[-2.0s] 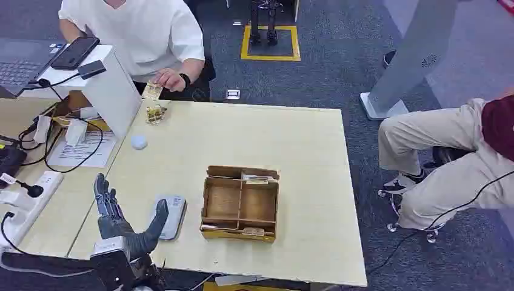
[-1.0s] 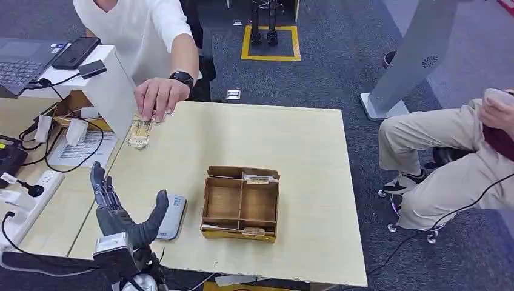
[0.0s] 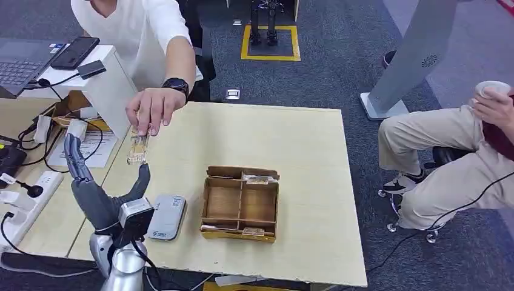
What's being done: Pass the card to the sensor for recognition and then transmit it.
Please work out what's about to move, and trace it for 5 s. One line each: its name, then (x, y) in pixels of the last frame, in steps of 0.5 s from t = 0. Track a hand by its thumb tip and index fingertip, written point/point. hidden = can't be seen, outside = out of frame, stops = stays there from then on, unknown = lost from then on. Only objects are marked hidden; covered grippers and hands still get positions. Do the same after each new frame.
yellow printed card: (138, 147) (120, 152) (119, 151) (117, 150) (98, 161) (96, 180) (132, 205) (147, 214) (154, 224) (156, 229) (156, 231)
white handheld controller: (492, 90) (492, 92) (495, 110) (497, 132) (486, 150) (479, 152) (476, 158) (474, 162) (473, 165) stops
five-fingered robot hand: (145, 165)/(69, 135) (126, 163)/(104, 143) (118, 161)/(106, 148) (111, 158)/(108, 153) (90, 168)/(89, 162) (91, 187)/(91, 182) (129, 209)/(131, 204) (141, 220)/(142, 214) (148, 229)/(149, 223) (151, 234)/(152, 229) (154, 238)/(155, 232)
human hand with wristwatch: (135, 128)/(141, 135) (124, 135)/(129, 142) (146, 131)/(149, 138) (166, 117)/(172, 126) (157, 100)/(159, 117) (157, 102)/(153, 120) (149, 104)/(143, 118) (139, 112)/(144, 124) (142, 115)/(148, 126) stops
human hand on the left: outside outside outside (20, 27)/(6, 22) (24, 37)/(15, 47) (22, 35)/(13, 39) (26, 36)/(16, 43) (26, 37)/(17, 46) (30, 38)/(21, 46) stops
human hand on the right: (502, 88)/(483, 89) (502, 90)/(483, 92) (505, 107)/(487, 110) (508, 129)/(492, 135) (496, 146)/(479, 153) (488, 150)/(470, 155) (487, 156)/(467, 162) (484, 160)/(465, 166) (483, 163)/(465, 169) stops

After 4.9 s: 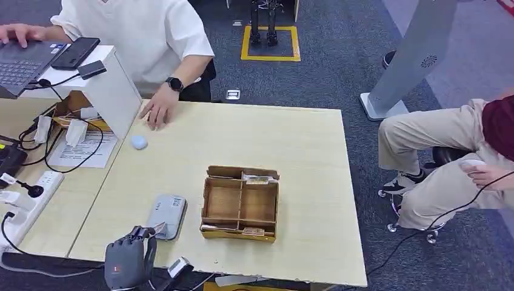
yellow printed card: (156, 230) (157, 233) (159, 235) (155, 222) (151, 208) (145, 197) (133, 167) (134, 120) (145, 114) (156, 106) (158, 111)
white handheld controller: (473, 167) (472, 168) (471, 166) (479, 144) (487, 122) (470, 97) (445, 81) (438, 75) (478, 78) hidden hidden
five-fingered robot hand: (153, 237)/(154, 231) (157, 241)/(158, 235) (161, 244)/(162, 238) (154, 229)/(154, 223) (146, 214)/(146, 209) (138, 203)/(136, 197) (127, 174)/(121, 169) (130, 126)/(121, 121) (141, 122)/(130, 111) (156, 145)/(101, 114) (142, 169)/(86, 129)
human hand with wristwatch: (140, 117)/(151, 128) (147, 98)/(150, 119) (148, 100)/(152, 119) (148, 101)/(152, 119) (149, 102)/(152, 120) (151, 109)/(158, 123) (148, 115)/(159, 130) (143, 113)/(142, 121) (153, 112)/(152, 120) (157, 98)/(161, 108) (158, 101)/(161, 111)
human hand on the left: (32, 38)/(24, 46) (29, 37)/(20, 43) (28, 37)/(19, 42) (31, 38)/(22, 44) (33, 38)/(24, 47) (33, 38)/(24, 47) (40, 39)/(32, 47) (68, 40)/(62, 43) outside outside outside
human hand on the right: (483, 165)/(465, 170) (483, 165)/(463, 170) (480, 163)/(462, 168) (487, 141)/(468, 145) (493, 118)/(474, 122) (480, 92)/(459, 98) (456, 73)/(434, 82) (449, 67)/(426, 76) (494, 71)/(464, 76) outside outside

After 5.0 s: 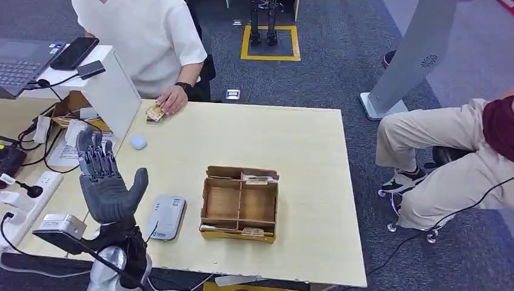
yellow printed card: (158, 111) (159, 112) (144, 104) (146, 112) stops
white handheld controller: hidden hidden hidden (512, 104) (508, 102) (505, 103) (502, 104) (494, 108) (485, 112) (481, 114) (479, 115)
five-fingered robot hand: (142, 169)/(86, 129) (143, 180)/(89, 129) (201, 230)/(170, 148) (228, 251)/(207, 161) (250, 252)/(258, 196) (248, 246)/(266, 203) (239, 239)/(263, 201) (236, 236)/(259, 201) (233, 233)/(256, 200) (231, 230)/(239, 222) (234, 232)/(242, 223)
human hand with wristwatch: (158, 101)/(161, 111) (158, 101)/(162, 111) (141, 95)/(145, 102) (138, 103)/(142, 109) (150, 105)/(147, 116) (151, 109)/(149, 120) (148, 115)/(151, 123) stops
human hand on the right: outside outside outside (512, 90)/(504, 96) (508, 84)/(497, 91) (505, 85)/(491, 91) (502, 88)/(486, 92) (494, 93)/(478, 97) (485, 98)/(469, 102) (479, 100)/(463, 107) (479, 102)/(463, 109)

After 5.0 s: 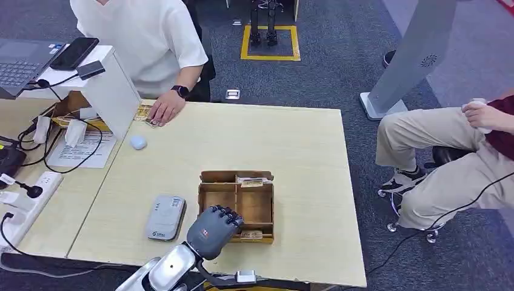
divided cardboard box: (236, 207) (236, 208) (235, 208) (235, 208) (236, 208) (239, 208) (244, 209) (249, 210) stops
white handheld controller: (479, 115) (483, 105) (485, 101) (484, 103) (482, 106) (481, 109) (479, 113) (477, 117) (475, 117) stops
five-fingered robot hand: (234, 232)/(242, 223) (233, 233)/(241, 224) (236, 228)/(241, 221) (237, 223)/(241, 210) (236, 225)/(239, 198) (235, 234)/(235, 194) (231, 237)/(234, 198) (228, 240)/(233, 202) (223, 240)/(233, 203) (223, 237)/(234, 212) (223, 236)/(234, 209)
human hand with wristwatch: (149, 117)/(153, 123) (149, 117)/(153, 123) (149, 117)/(153, 123) (166, 137)/(181, 141) (189, 165)/(213, 165) (203, 180)/(222, 176) (207, 181)/(224, 176) (212, 182)/(226, 176) (216, 183)/(229, 178) stops
human hand on the right: (479, 102)/(463, 109) (487, 97)/(469, 99) (490, 94)/(472, 94) (488, 96)/(470, 95) (486, 99)/(468, 98) (485, 101)/(468, 100) (482, 104)/(465, 104) (479, 106)/(463, 107) (478, 108)/(461, 109) (477, 109)/(460, 111) (475, 110)/(458, 113)

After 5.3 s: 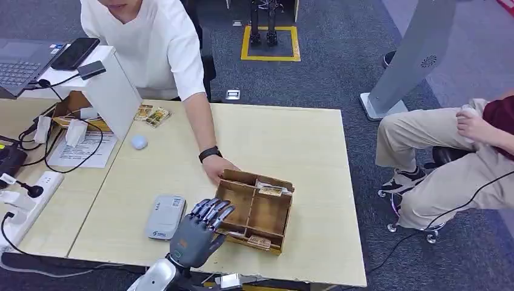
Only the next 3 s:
yellow printed card: (227, 232) (228, 233) (228, 234) (219, 219) (196, 183) (179, 135) (172, 108)
white handheld controller: (470, 121) (468, 123) (477, 111) (488, 85) (487, 62) (460, 50) (439, 52)
five-fingered robot hand: (223, 236)/(234, 207) (223, 235)/(227, 228) (225, 236)/(230, 230) (215, 221)/(219, 215) (191, 184)/(192, 177) (174, 134)/(174, 126) (173, 106)/(171, 98)
human hand with wristwatch: (216, 183)/(229, 178) (216, 184)/(229, 178) (216, 178)/(228, 176) (209, 158)/(218, 165) (190, 133)/(199, 150) (180, 111)/(187, 137) (178, 104)/(180, 121)
human hand on the right: (474, 111)/(457, 114) (472, 114)/(455, 118) (481, 103)/(464, 105) (494, 80)/(475, 79) (493, 57)/(472, 57) (466, 46)/(445, 47) (446, 48)/(426, 46)

